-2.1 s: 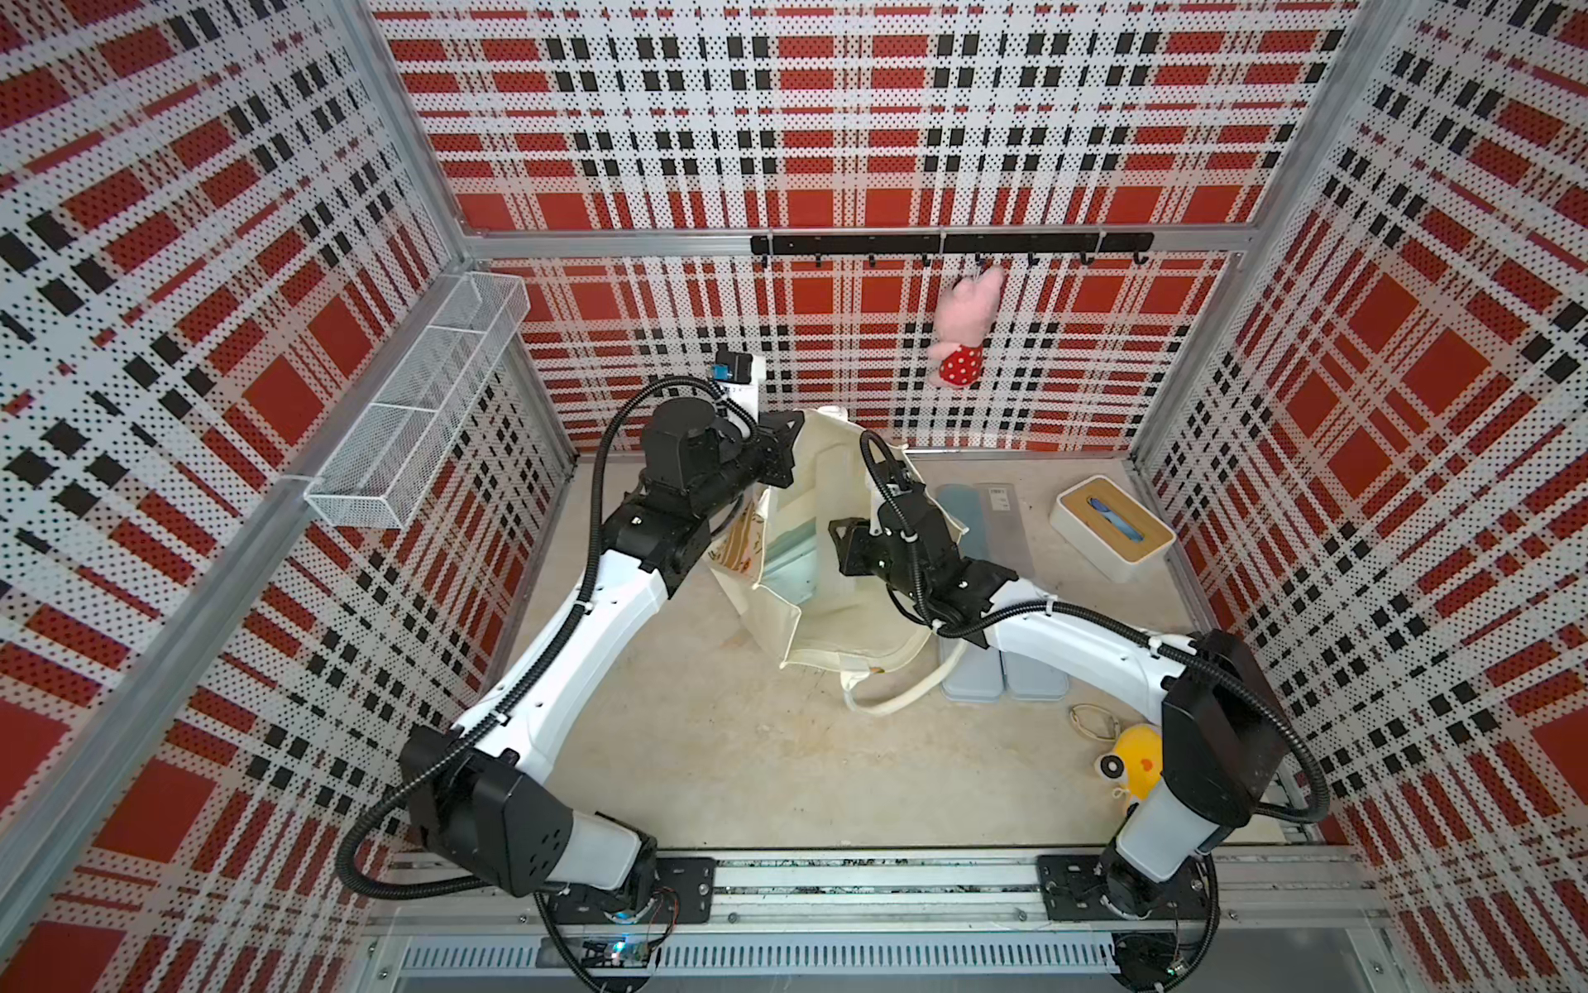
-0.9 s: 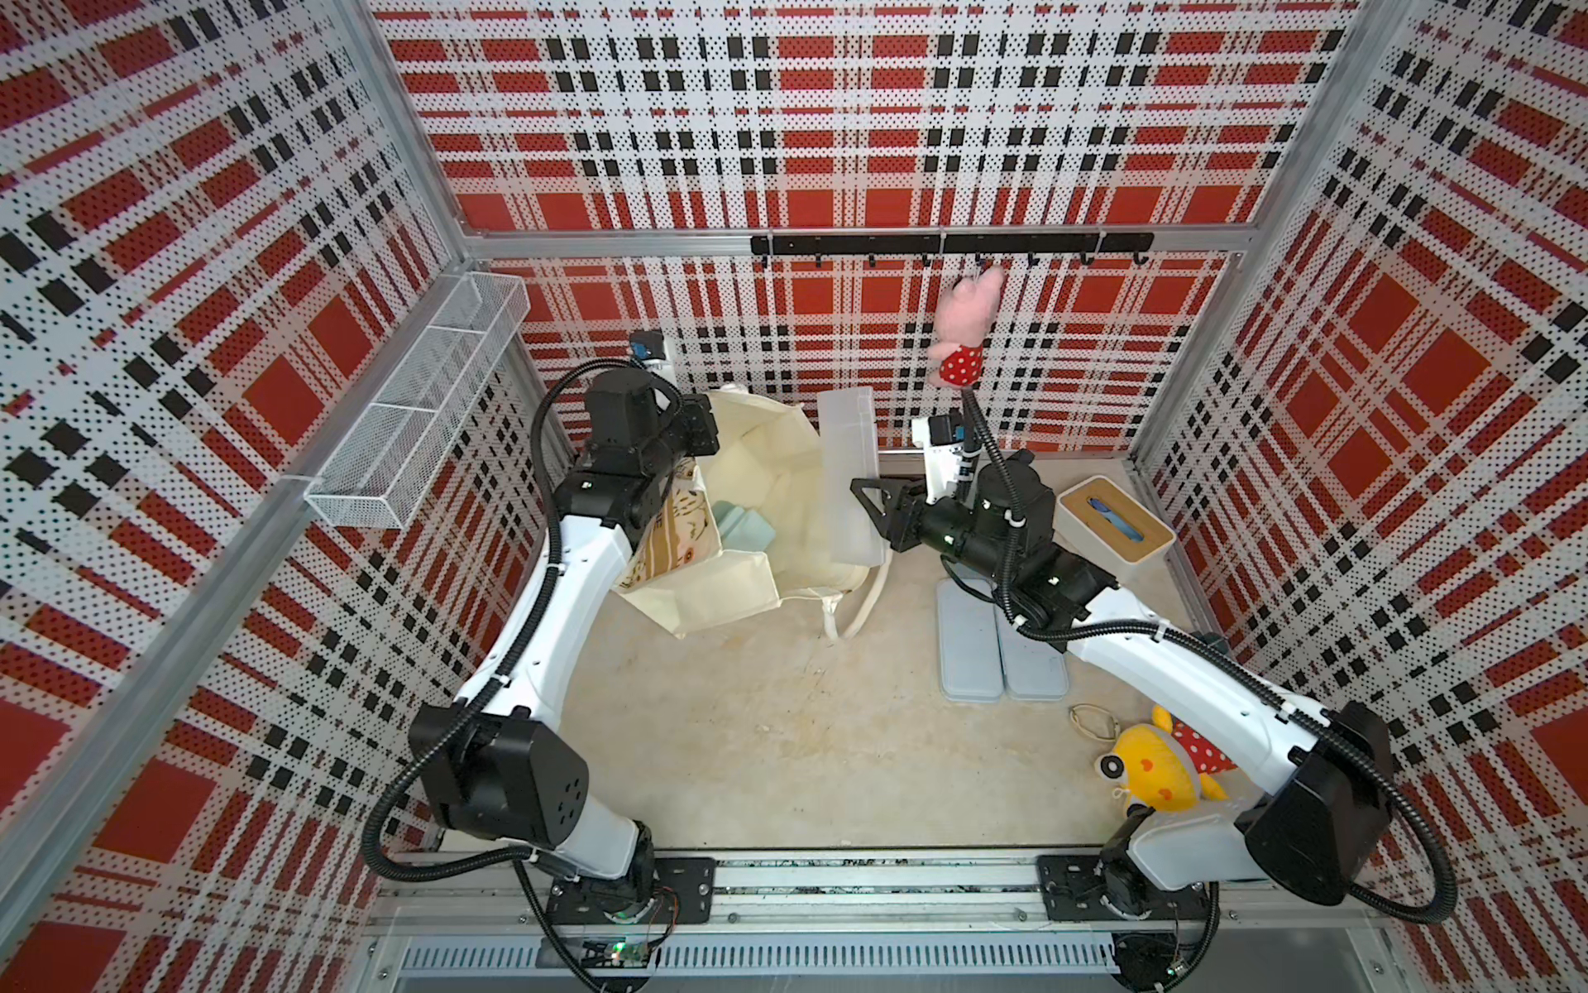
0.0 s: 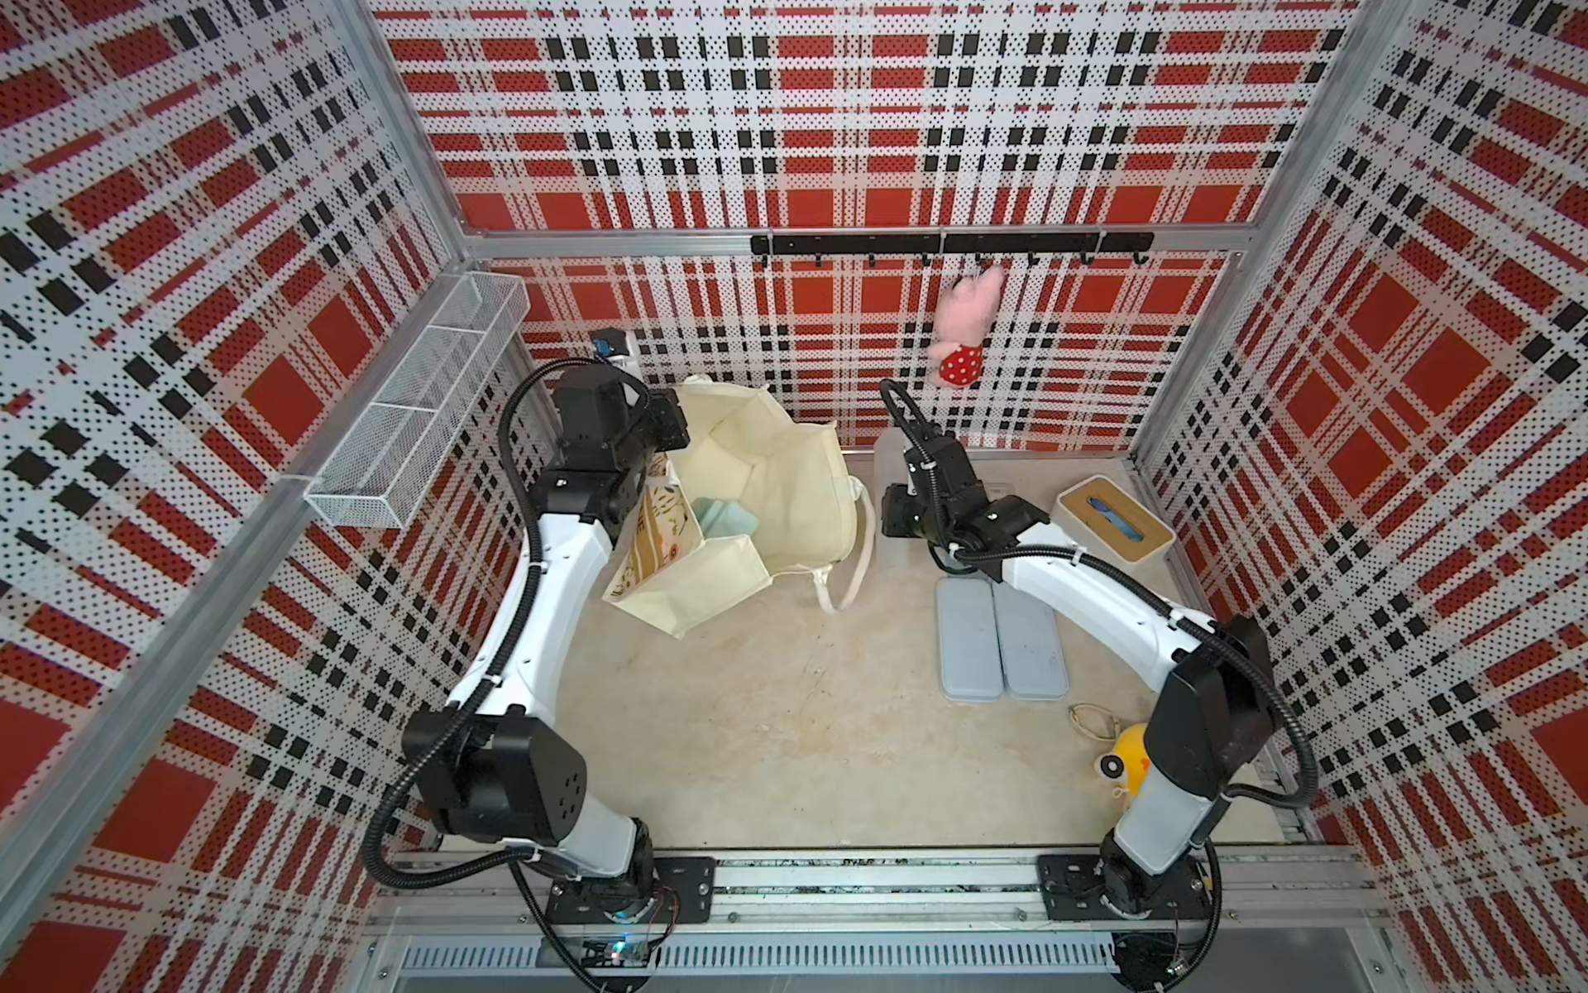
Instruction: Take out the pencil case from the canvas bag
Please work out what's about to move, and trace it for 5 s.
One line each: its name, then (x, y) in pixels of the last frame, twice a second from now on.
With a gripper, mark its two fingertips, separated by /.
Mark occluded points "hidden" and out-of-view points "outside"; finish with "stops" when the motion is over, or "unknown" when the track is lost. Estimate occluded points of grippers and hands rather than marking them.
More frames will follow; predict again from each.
cream canvas bag: (732, 506) (719, 511) (706, 516) (689, 520) (682, 521) (684, 521) (685, 521) (685, 521) (685, 521) (685, 521) (719, 520)
translucent white pencil case: (896, 496) (896, 515) (896, 534) (903, 538) (906, 539) (906, 539) (907, 539) (910, 539) (917, 537) stops
light blue pencil case: (724, 519) (709, 523) (694, 528) (673, 532) (668, 535) (670, 536) (670, 536) (670, 536) (670, 536) (673, 538) (710, 538)
light blue pencil case: (710, 516) (695, 519) (679, 521) (659, 525) (654, 526) (655, 526) (656, 526) (658, 526) (658, 526) (659, 528) (695, 526)
robot's left gripper: (667, 397)/(669, 396) (664, 397)/(666, 397) (636, 403)/(638, 403) (608, 408)/(610, 408) (613, 409)/(615, 408) (614, 410)/(616, 410) (616, 410)/(617, 409) (617, 410)/(619, 409) (617, 410)/(619, 409) (619, 410)/(621, 410) (636, 411)/(637, 410)
robot's right gripper: (885, 502)/(902, 503) (883, 518)/(899, 517) (887, 522)/(902, 521) (906, 524)/(921, 523) (892, 526)/(924, 523) (877, 525)/(913, 524) (875, 528)/(912, 527) (884, 536)/(914, 534) (899, 536)/(926, 534) stops

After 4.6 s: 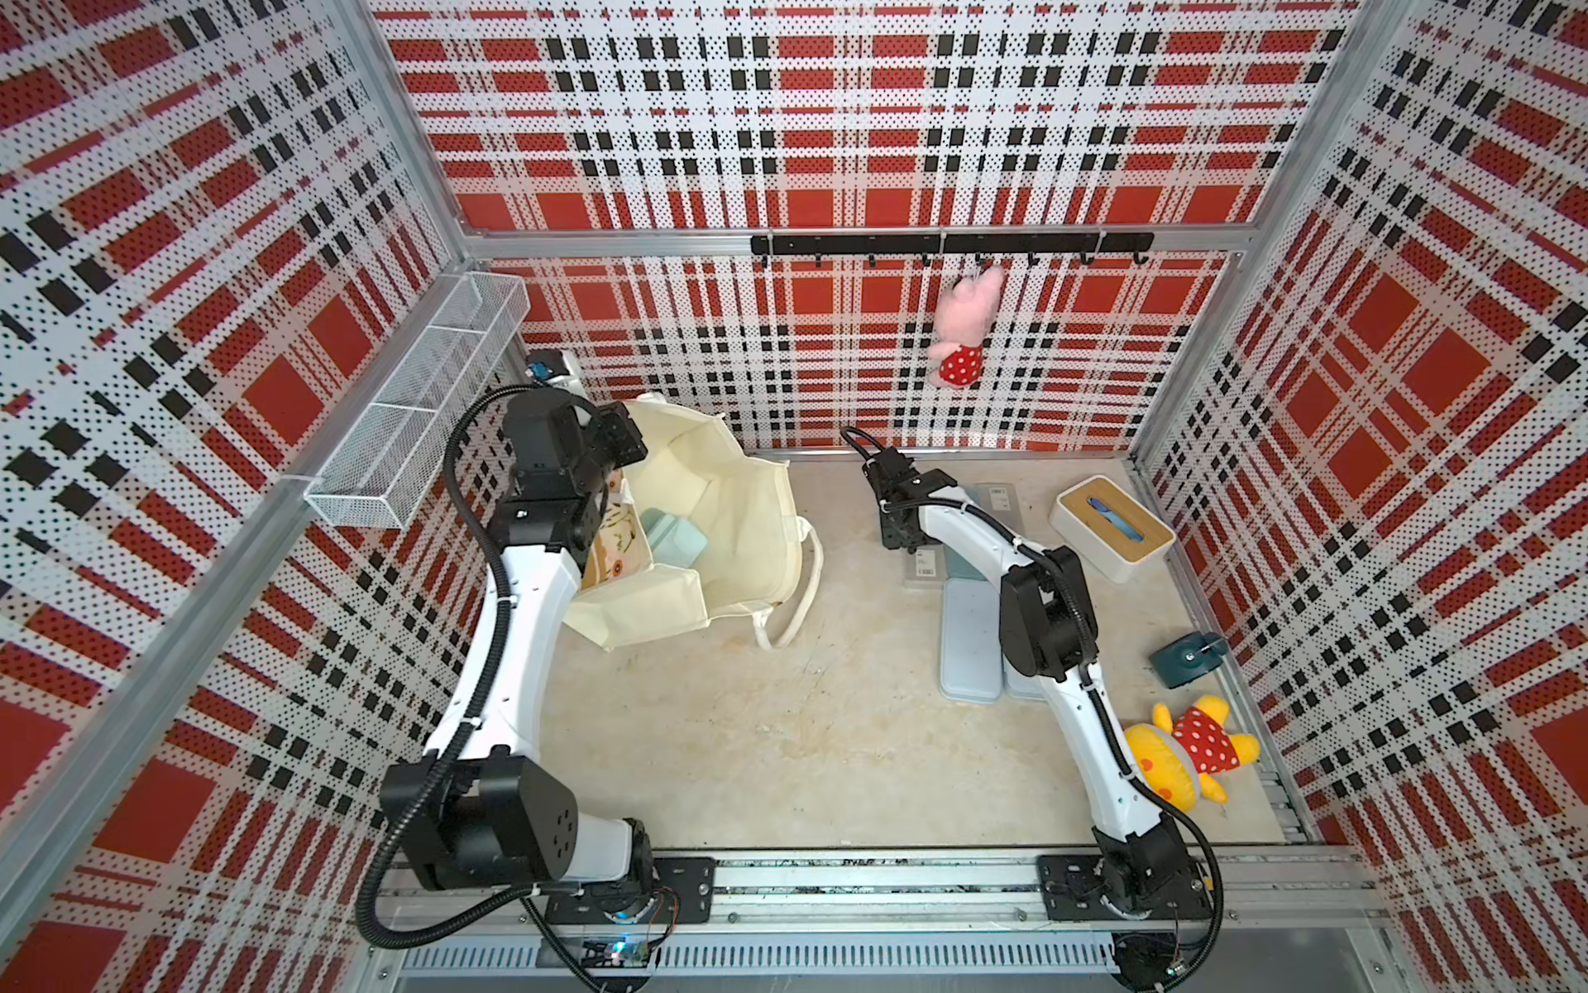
cream canvas bag: (685, 521) (727, 520) (768, 519) (780, 514) (794, 515) (809, 524) (817, 526) (819, 524) (821, 524) (829, 519) (812, 521)
light blue pencil case: (675, 539) (719, 537) (760, 536) (768, 530) (776, 528) (785, 533) (795, 537) (797, 531) (799, 529) (801, 524) (795, 507)
light blue pencil case: (660, 529) (704, 525) (745, 521) (755, 514) (764, 510) (775, 515) (785, 518) (787, 514) (789, 511) (787, 514) (774, 522)
robot's left gripper: (620, 410)/(621, 410) (656, 408)/(658, 408) (735, 394)/(737, 394) (762, 385)/(763, 385) (775, 383)/(777, 383) (785, 389)/(786, 390) (786, 395)/(788, 396) (786, 393)/(787, 394) stops
robot's right gripper: (905, 535)/(931, 532) (900, 528)/(932, 526) (909, 462)/(941, 466) (823, 509)/(845, 502) (782, 547)/(805, 542) (781, 523)/(824, 541) (795, 516)/(830, 555) (802, 507)/(827, 541) (805, 508)/(827, 536) (805, 496)/(833, 517) (782, 481)/(817, 485)

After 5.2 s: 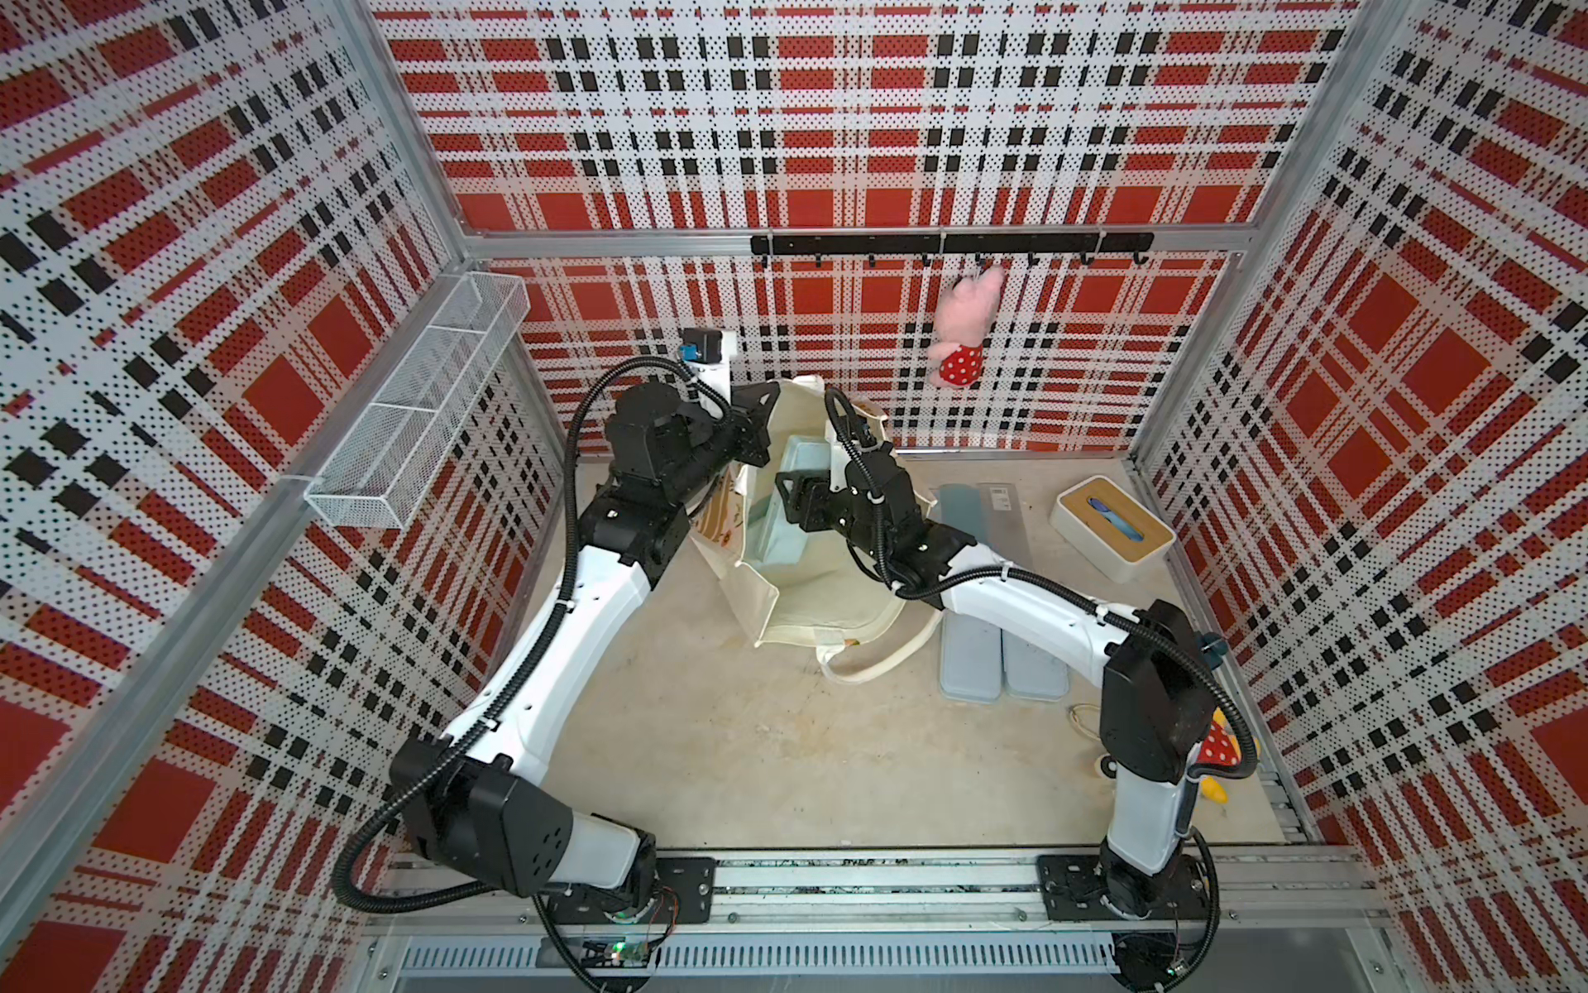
cream canvas bag: (809, 521) (768, 514) (726, 507) (699, 508) (698, 511) (697, 514) stops
light blue pencil case: (794, 501) (819, 492) (844, 483) (878, 510) (882, 573) (892, 621) (908, 631) (914, 634) (916, 637) stops
light blue pencil case: (772, 524) (738, 523) (703, 522) (679, 523) (675, 526) (672, 529) stops
robot's left gripper: (773, 387)/(774, 387) (755, 396)/(757, 396) (684, 392)/(686, 392) (638, 397)/(640, 397) (626, 399)/(628, 399) (629, 400)/(630, 399) (629, 400)/(631, 399) (632, 401)/(634, 400) (611, 400)/(612, 399) stops
robot's right gripper: (780, 476)/(817, 475) (785, 457)/(823, 447) (813, 457)/(852, 444) (881, 484)/(923, 486) (854, 553)/(893, 556) (874, 590)/(912, 592) (887, 604)/(925, 604) (891, 600)/(938, 599) (892, 609)/(931, 608) stops

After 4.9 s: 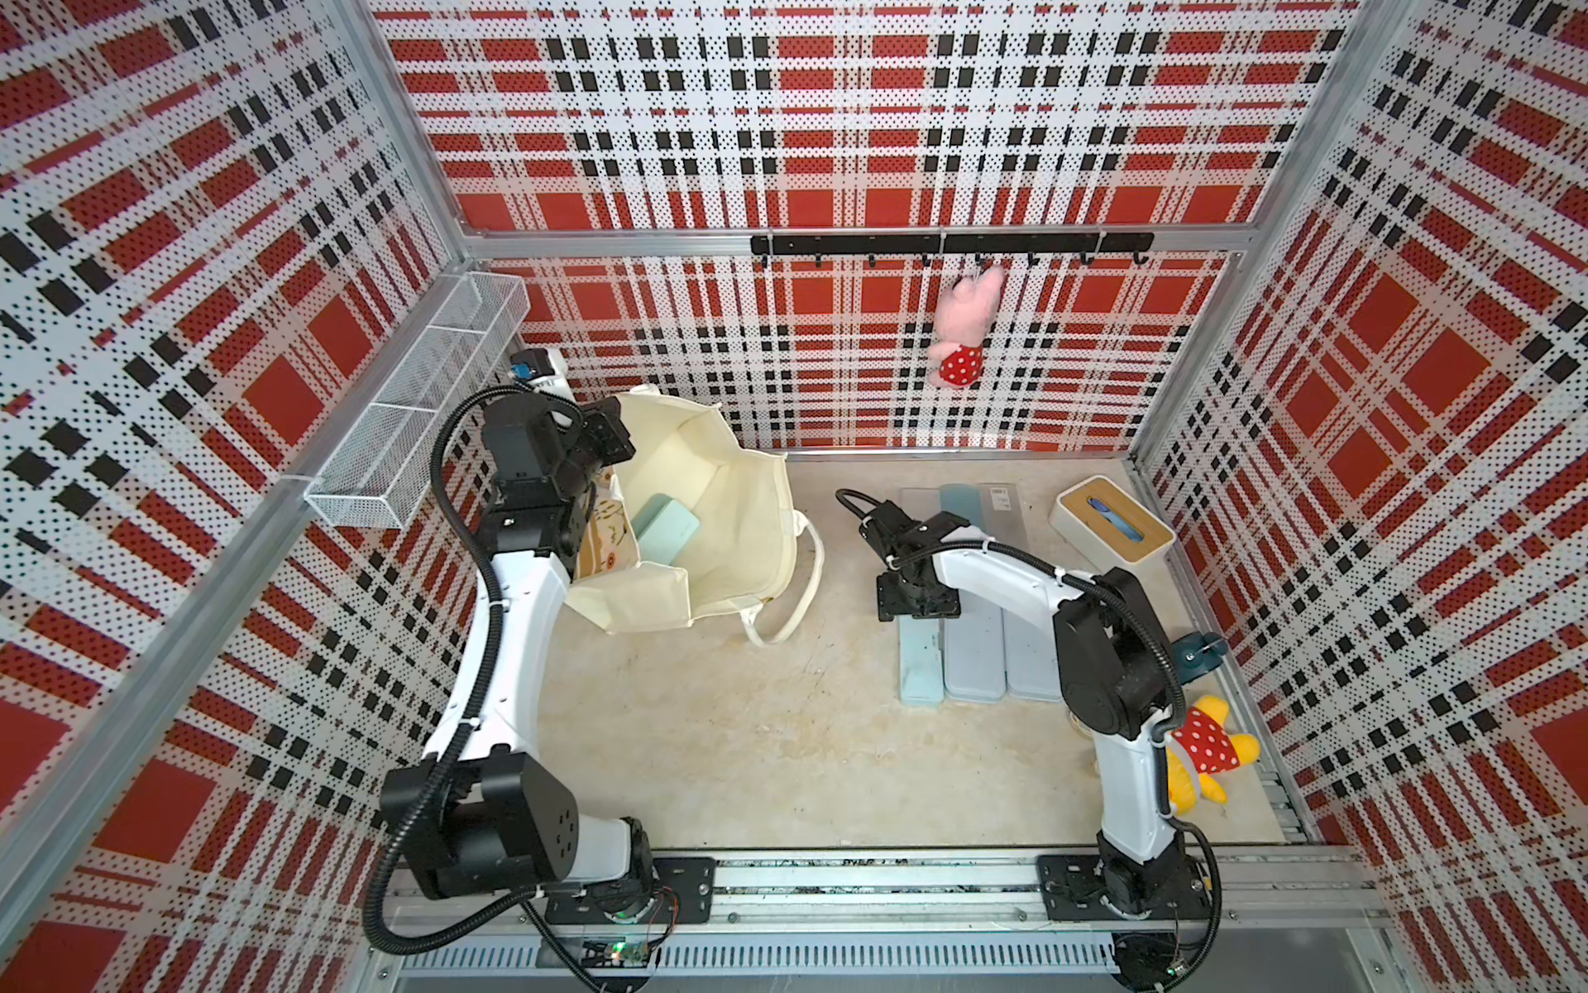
cream canvas bag: (685, 514) (685, 514) (685, 514) (685, 514) (702, 521) (750, 534) (755, 536) (770, 533) (789, 529) (791, 526) (806, 521)
light blue pencil case: (663, 531) (663, 531) (663, 531) (663, 531) (681, 532) (736, 536) (747, 534) (752, 534) (759, 534) (764, 529) (779, 519)
sage green pencil case: (650, 519) (650, 519) (650, 519) (650, 519) (669, 519) (726, 519) (737, 517) (745, 515) (754, 514) (759, 509) (774, 501)
robot's left gripper: (613, 403)/(615, 403) (615, 404)/(616, 403) (615, 404)/(617, 403) (615, 404)/(617, 403) (664, 404)/(665, 404) (735, 407)/(737, 407) (738, 406)/(739, 407) (736, 404)/(738, 405) (744, 399)/(746, 399) (745, 398)/(746, 399) (763, 398)/(764, 399)
robot's right gripper: (892, 613)/(938, 611) (892, 622)/(926, 617) (900, 628)/(932, 621) (906, 625)/(936, 615) (891, 572)/(927, 569) (836, 527)/(867, 521) (752, 545)/(783, 531) (741, 559)/(771, 550) (760, 530)/(792, 543) (766, 506)/(801, 543) (783, 489)/(810, 531)

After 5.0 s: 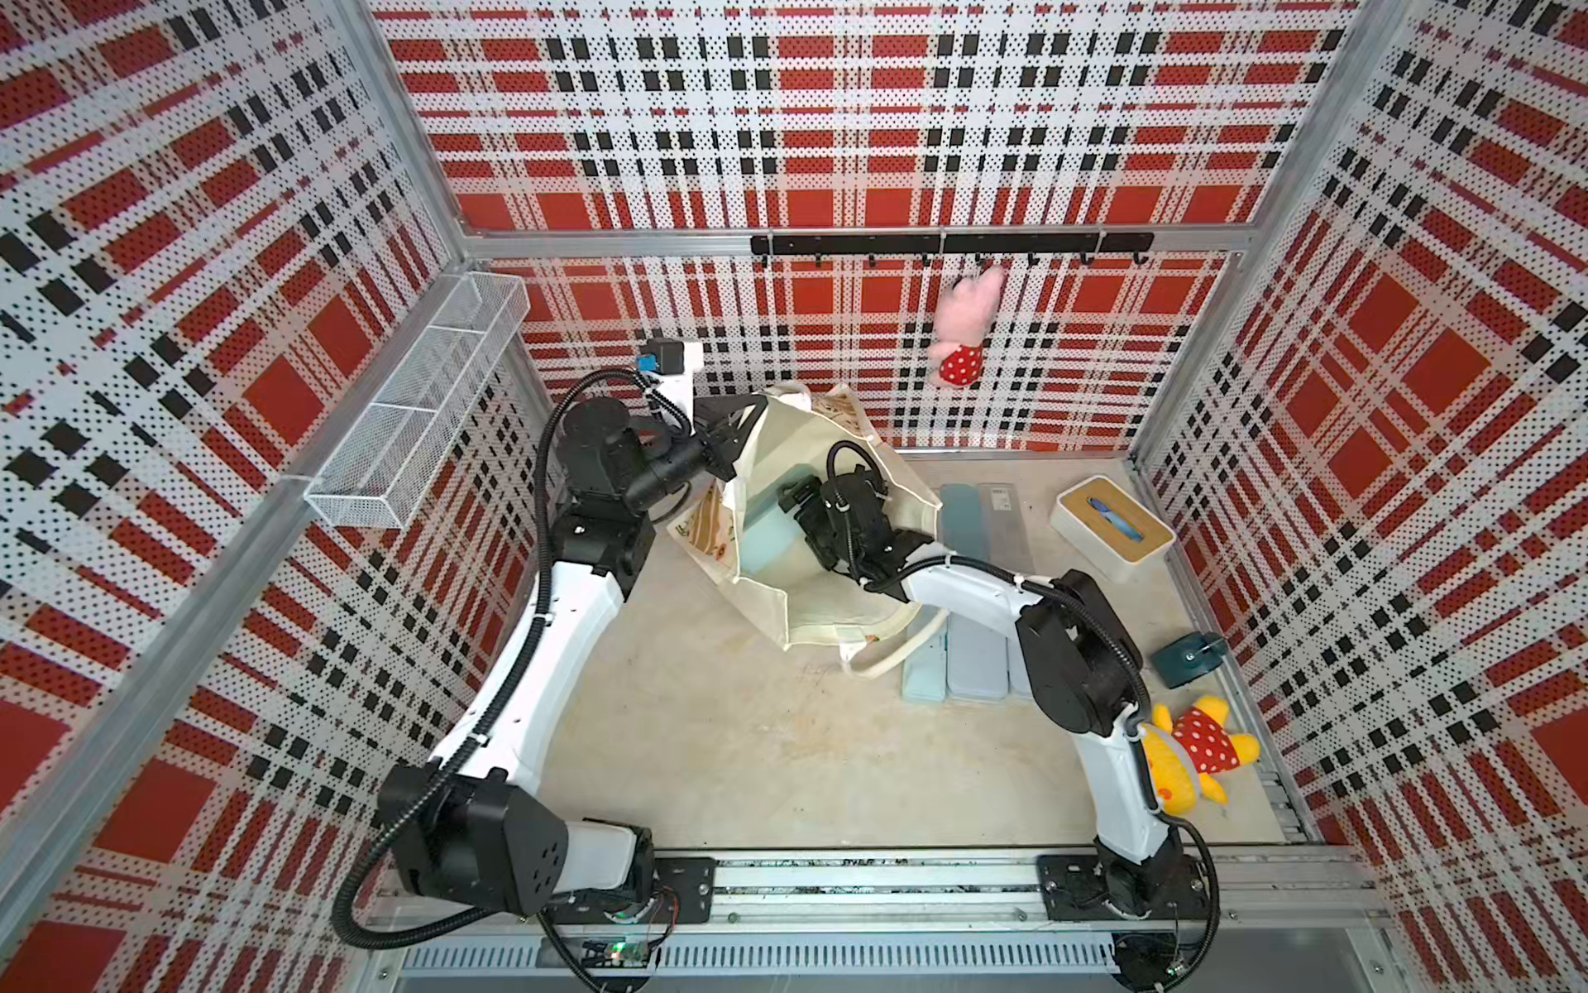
cream canvas bag: (806, 521) (814, 519) (820, 518) (827, 518) (831, 531) (796, 527) (749, 516) (714, 516) (700, 521) stops
light blue pencil case: (779, 519) (787, 516) (790, 515) (794, 514) (792, 511) (814, 499) (857, 484) (902, 486) (895, 506) (875, 531) (879, 536)
sage green pencil case: (774, 501) (782, 496) (785, 495) (789, 495) (783, 515) (761, 519) (729, 512) (682, 518) (667, 519) (661, 519) (674, 525)
robot's left gripper: (763, 398)/(764, 399) (774, 398)/(775, 399) (775, 397)/(777, 398) (775, 400)/(776, 400) (772, 394)/(773, 394) (751, 387)/(753, 388) (695, 384)/(697, 384) (649, 399)/(650, 399) (634, 404)/(635, 403) stops
robot's right gripper: (783, 489)/(810, 531) (792, 483)/(815, 520) (796, 486)/(815, 516) (803, 484)/(827, 508) (773, 489)/(813, 492) (788, 498)/(831, 488) (836, 468)/(882, 457) (910, 454)/(953, 459) (860, 484)/(897, 485) (850, 504)/(885, 505) (857, 507)/(891, 508)

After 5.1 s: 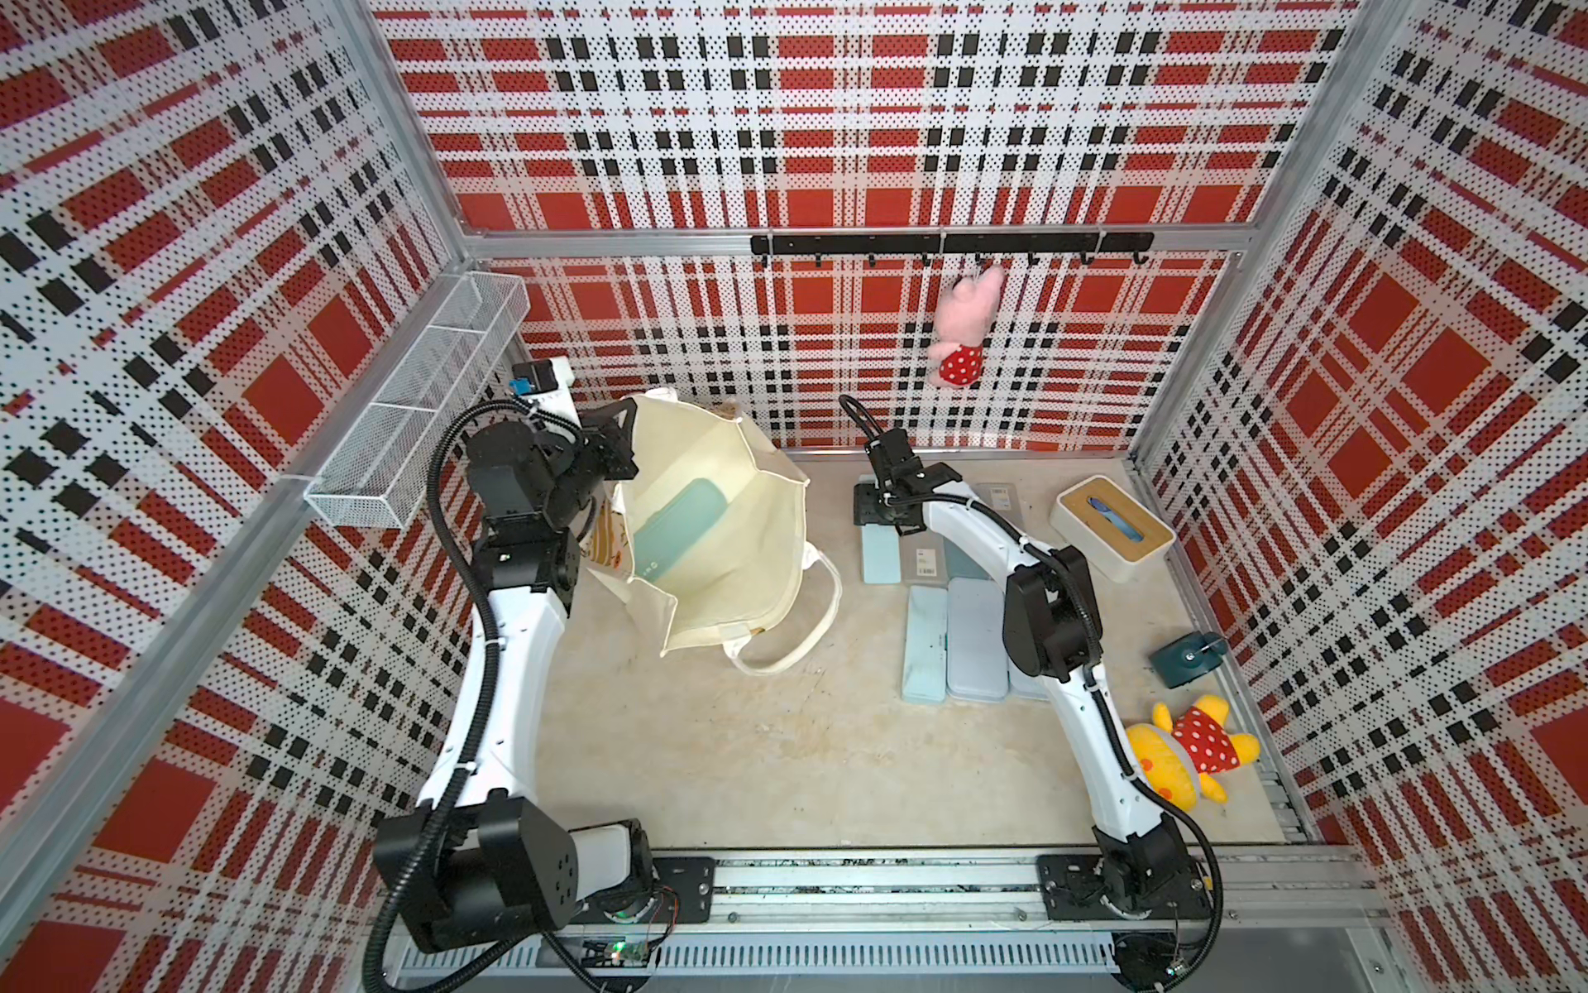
cream canvas bag: (700, 529) (695, 529) (723, 531) (742, 531) (754, 530) (767, 529) (781, 528) (783, 514) (801, 509) (812, 511) (828, 513)
sage green pencil case: (677, 526) (667, 524) (694, 520) (717, 514) (737, 507) (757, 499) (757, 505) (756, 493) (778, 493) (787, 491) (796, 487)
robot's left gripper: (629, 404)/(631, 404) (630, 404)/(632, 404) (649, 402)/(651, 402) (718, 412)/(719, 413) (736, 401)/(738, 402) (731, 396)/(733, 397) (734, 395)/(735, 396) (744, 386)/(745, 387) (755, 396)/(756, 396) (780, 412)/(781, 413) (798, 412)/(799, 413)
robot's right gripper: (860, 509)/(894, 510) (860, 512)/(904, 513) (875, 488)/(914, 491) (857, 444)/(886, 440) (764, 506)/(793, 489) (723, 542)/(750, 526) (738, 538)/(767, 528) (750, 499)/(801, 513) (766, 482)/(799, 516) (774, 472)/(797, 509) (784, 457)/(801, 496)

